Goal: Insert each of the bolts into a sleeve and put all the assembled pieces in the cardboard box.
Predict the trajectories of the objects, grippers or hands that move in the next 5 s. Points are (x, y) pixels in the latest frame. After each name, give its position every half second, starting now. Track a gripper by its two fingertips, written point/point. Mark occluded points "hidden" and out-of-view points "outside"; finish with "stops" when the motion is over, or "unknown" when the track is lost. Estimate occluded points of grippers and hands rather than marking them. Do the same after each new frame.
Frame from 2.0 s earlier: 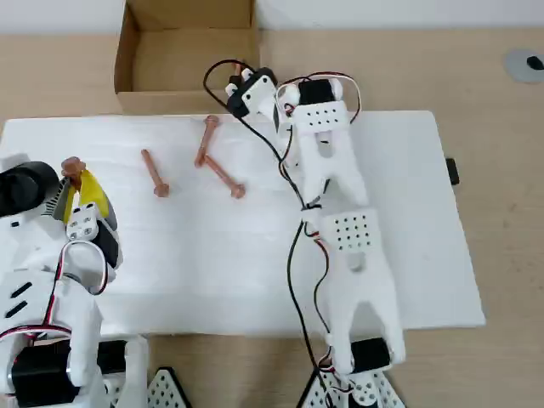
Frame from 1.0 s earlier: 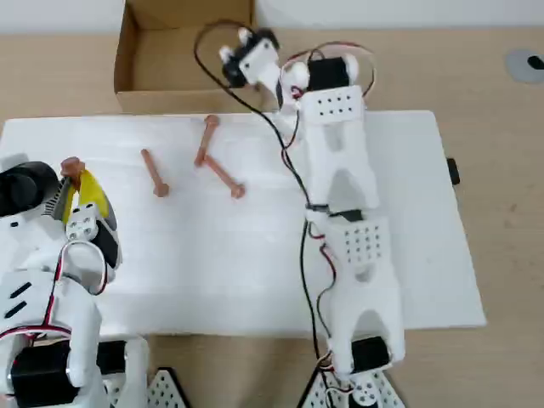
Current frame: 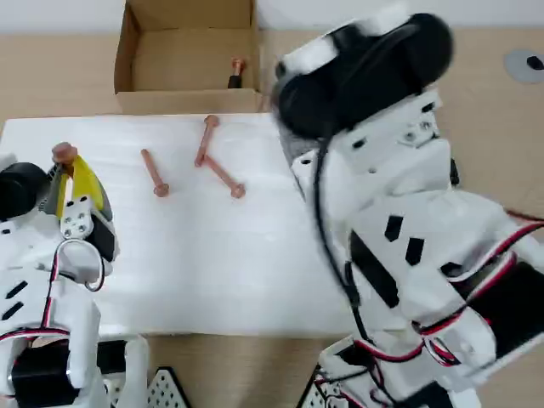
copper bolt: (75, 174) (66, 159) (73, 153) (134, 164) (157, 183) (189, 187) (205, 178) (212, 179) (202, 175) (200, 175) (204, 179)
black sleeve: hidden hidden (190, 190) (205, 209) (211, 217) (212, 216) (215, 224) stops
left gripper: (60, 164)/(76, 156) (49, 147)/(66, 140) (56, 141)/(74, 133) (120, 150)/(138, 146) (138, 163)/(160, 159) (171, 172)/(193, 173) (190, 161)/(212, 161) (199, 161)/(219, 163) (185, 156)/(206, 156) (184, 157)/(205, 156) (189, 162)/(209, 162)
right gripper: (281, 100)/(308, 83) (218, 148)/(240, 133) (182, 201)/(201, 185) (197, 217)/(214, 201) (202, 225)/(219, 207) (203, 225)/(222, 207) (207, 232)/(224, 212) stops

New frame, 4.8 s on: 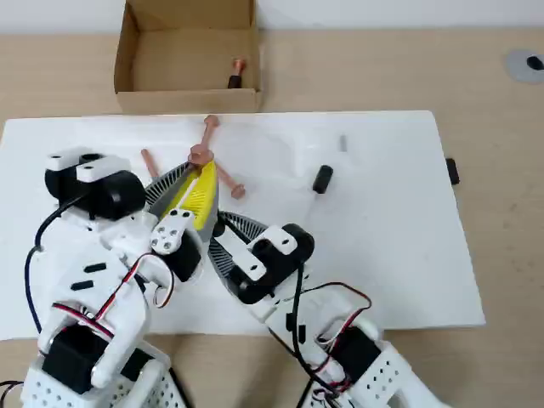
copper bolt: (206, 180) (202, 178) (198, 176) (188, 174) (179, 179) (190, 188) (197, 192) (189, 187) (185, 183) (183, 178) (191, 185)
left gripper: (191, 162)/(212, 162) (185, 161)/(206, 161) (179, 161)/(201, 159) (166, 161)/(190, 157) (154, 168)/(180, 162) (166, 174)/(190, 170) (175, 176)/(198, 175) (169, 171)/(190, 169) (166, 167)/(187, 165) (161, 164)/(184, 161) (169, 169)/(193, 166)

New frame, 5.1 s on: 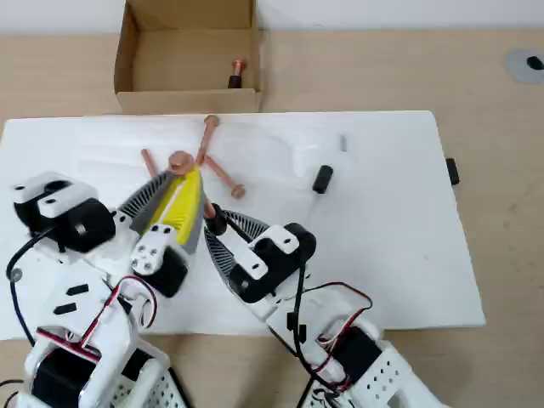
copper bolt: (194, 187) (188, 185) (189, 186) (195, 187) (183, 178) (191, 178) (200, 183) (200, 186) (205, 195) (212, 209) (227, 190)
black sleeve: (215, 219) (214, 219) (215, 220) (215, 220) (214, 219) (214, 219) (215, 221) (216, 221) (216, 220) (217, 222) (228, 195)
left gripper: (172, 171)/(196, 167) (166, 170)/(190, 166) (167, 170)/(190, 167) (175, 169)/(197, 166) (163, 159)/(184, 156) (171, 159)/(194, 157) (181, 163)/(202, 161) (181, 168)/(202, 165) (186, 177)/(206, 176) (180, 184)/(211, 188) (146, 183)/(184, 185)
right gripper: (205, 228)/(224, 211) (205, 228)/(224, 211) (205, 228)/(224, 211) (205, 229)/(224, 211) (205, 228)/(224, 211) (205, 228)/(224, 211) (206, 230)/(224, 212) (206, 230)/(225, 212) (207, 230)/(225, 211) (207, 231)/(225, 211) (218, 203)/(238, 185)

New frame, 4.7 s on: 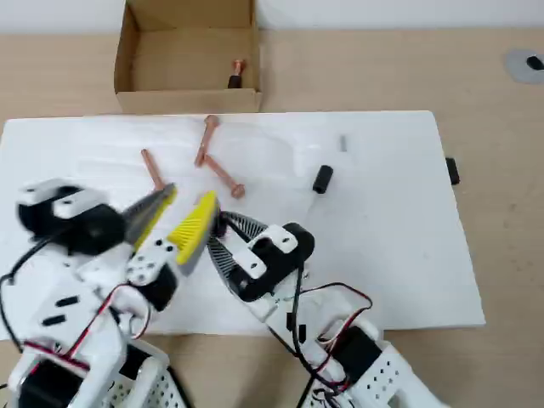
copper bolt: (215, 216) (234, 173) (240, 103) (230, 37) hidden (209, 75) (202, 76) (202, 76) (219, 74) (241, 72) (246, 71)
black sleeve: (217, 223) (236, 177) (241, 105) (230, 39) hidden (211, 80) (205, 81) (204, 81) (220, 79) (241, 76) (247, 76)
copper bolt with black sleeve: (236, 78) (236, 78) (236, 78) hidden (234, 78) (214, 82) (192, 87) (188, 88) hidden hidden (187, 88)
left gripper: (173, 185)/(212, 192) (128, 182)/(165, 181) (102, 190)/(136, 185) (103, 207)/(134, 203) (104, 211)/(133, 206) (106, 215)/(135, 210) (113, 216)/(143, 211) (126, 172)/(155, 166) (158, 138)/(187, 132) (202, 129)/(230, 124) (196, 129)/(219, 125)
right gripper: (207, 232)/(225, 212) (225, 184)/(246, 167) (229, 110)/(252, 97) (231, 45)/(251, 39) (244, 57)/(271, 51) (247, 65)/(287, 57) (301, 70)/(341, 68) (386, 92)/(425, 96) (410, 147)/(449, 148) (390, 223)/(429, 214) (388, 233)/(427, 224)

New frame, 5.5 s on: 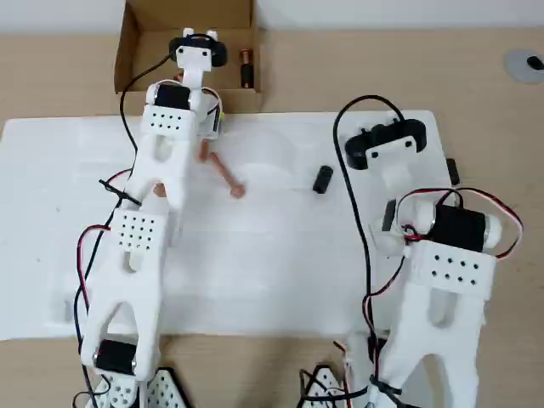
copper bolt: (206, 136) hidden hidden (180, 105) (162, 155) (158, 173) (159, 175) (159, 179) (160, 193) (157, 193) (140, 191)
left gripper: (198, 126)/(218, 124) (199, 124)/(211, 127) (189, 100)/(203, 103) (177, 91)/(193, 95) (161, 139)/(178, 144) (157, 157)/(174, 163) (158, 159)/(175, 165) (158, 162)/(175, 168) (159, 174)/(176, 180) (155, 174)/(173, 180) (138, 171)/(156, 176)
right gripper: (388, 233)/(427, 224) (388, 233)/(427, 224) (358, 220)/(396, 220) (332, 209)/(369, 217) (321, 206)/(357, 216) (316, 187)/(351, 198) (314, 170)/(353, 181) (304, 167)/(353, 174) (295, 175)/(346, 182) (295, 180)/(348, 192) (301, 178)/(350, 189)

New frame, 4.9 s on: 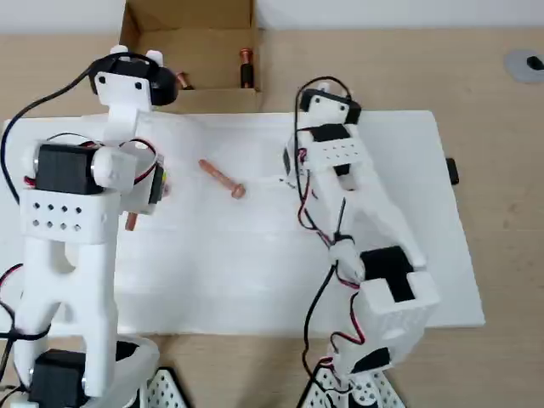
copper bolt: (140, 191) (140, 191) (140, 191) (140, 191) (140, 191) (137, 190) (128, 187) (121, 181) (114, 174) (105, 165) (139, 174)
black sleeve: hidden (325, 181) (325, 182) (330, 186) (339, 191) (336, 175) (326, 135) (310, 155) (292, 190) (217, 231) (202, 240)
left gripper: (138, 171)/(156, 176) (138, 171)/(156, 176) (138, 171)/(156, 176) (138, 171)/(156, 176) (138, 171)/(156, 176) (134, 171)/(151, 176) (124, 172)/(141, 177) (114, 171)/(131, 173) (104, 168)/(122, 167) (93, 161)/(111, 155) (128, 168)/(147, 164)
right gripper: (298, 178)/(348, 190) (310, 174)/(360, 185) (314, 171)/(362, 182) (320, 175)/(357, 184) (333, 181)/(354, 189) (330, 166)/(347, 173) (318, 125)/(338, 132) (301, 154)/(321, 151) (282, 199)/(303, 184) (206, 239)/(225, 220) (191, 247)/(209, 226)

